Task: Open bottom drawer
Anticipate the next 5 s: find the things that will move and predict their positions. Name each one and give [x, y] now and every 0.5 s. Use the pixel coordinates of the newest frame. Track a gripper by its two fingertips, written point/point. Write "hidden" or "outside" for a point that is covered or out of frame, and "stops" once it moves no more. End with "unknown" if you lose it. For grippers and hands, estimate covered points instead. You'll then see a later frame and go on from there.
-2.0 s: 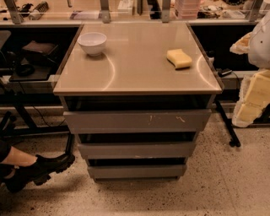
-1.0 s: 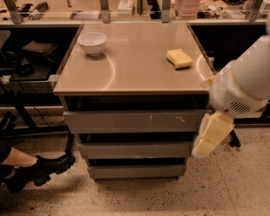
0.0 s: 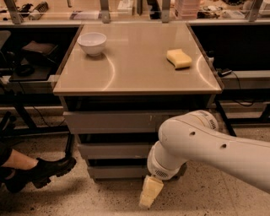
robot gripper with yellow fingers: [144, 206]/[153, 146] [144, 201]/[156, 146] [144, 197]/[160, 146] [145, 189]/[163, 143] [145, 189]/[163, 143] [144, 182]/[162, 141] [157, 178]/[171, 140] [155, 179]/[170, 140] [157, 187]/[171, 146] [159, 196]/[171, 153] [161, 196]/[171, 153]

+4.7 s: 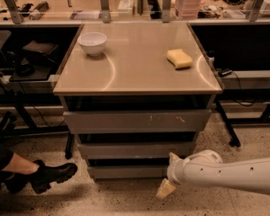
robot gripper with yellow fingers: [159, 197]/[170, 154] [161, 195]/[171, 153] [164, 193]/[173, 153] [163, 194]/[171, 156] [154, 199]/[162, 163] [147, 200]/[157, 167] [147, 192]/[159, 161] [142, 188]/[156, 160] [139, 181]/[154, 159] [139, 176]/[151, 159] [141, 172]/[148, 162]

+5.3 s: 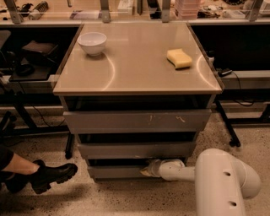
grey bottom drawer: [137, 169] [137, 172] [137, 172] [137, 173] [137, 174] [137, 175] [138, 176] [138, 176] stops
robot gripper with yellow fingers: [141, 172]/[148, 162] [144, 178]/[147, 169] [144, 178]/[147, 169] [144, 179]/[147, 170] [144, 182]/[147, 173] [145, 184]/[148, 175] [146, 186]/[148, 177] [146, 187]/[149, 178] [146, 188]/[149, 179] [147, 190]/[149, 181] [147, 191]/[150, 182]

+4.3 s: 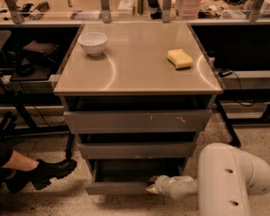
grey bottom drawer: [138, 177] [138, 178] [138, 179] [138, 180] [138, 181] [138, 182] [138, 182] [137, 184] [137, 186] [138, 187] [138, 188]
robot gripper with yellow fingers: [146, 189]/[149, 180] [147, 191]/[150, 182] [147, 192]/[150, 183] [148, 195]/[151, 186] [149, 197]/[151, 188] [149, 199]/[151, 190] [149, 200]/[151, 191] [150, 204]/[152, 194] [151, 207]/[152, 197] [151, 209]/[153, 199] [152, 212]/[154, 202]

